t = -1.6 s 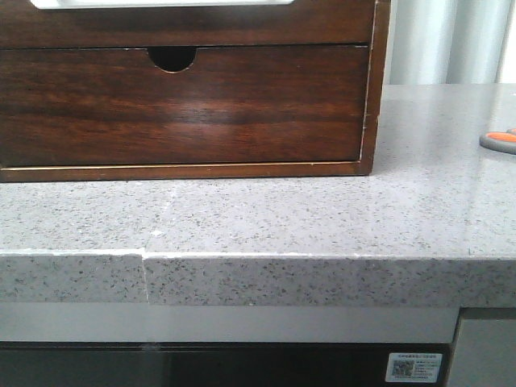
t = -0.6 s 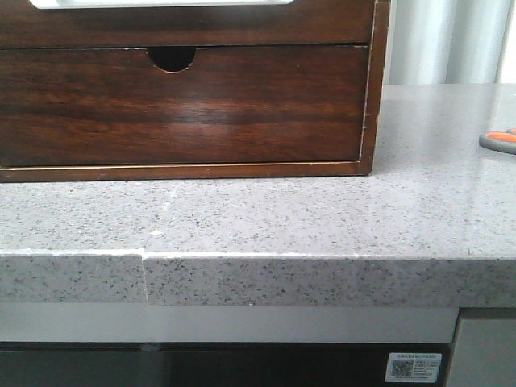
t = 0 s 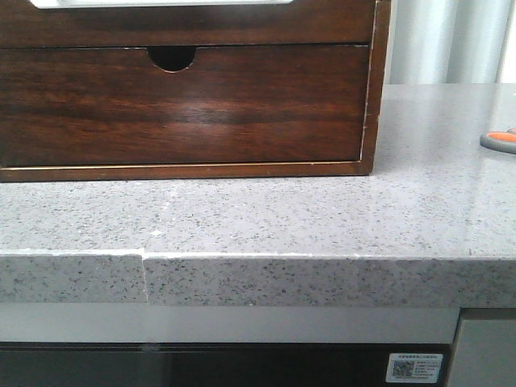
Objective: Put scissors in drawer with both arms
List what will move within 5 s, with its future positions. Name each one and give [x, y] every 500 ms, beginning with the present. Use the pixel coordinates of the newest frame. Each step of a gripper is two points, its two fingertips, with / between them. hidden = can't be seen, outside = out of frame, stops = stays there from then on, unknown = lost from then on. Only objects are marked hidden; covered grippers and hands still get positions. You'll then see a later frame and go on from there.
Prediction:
dark wooden drawer with white handle: [185, 23] [185, 23] [185, 23] [185, 23] [185, 23] [185, 23] [185, 23] [190, 25] [198, 30] stops
left gripper: outside outside outside outside [92, 16]/[84, 27] [102, 30]/[95, 38] [108, 16]/[103, 22] [86, 3]/[81, 10] [48, 5]/[45, 14] [53, 14]/[49, 21] outside

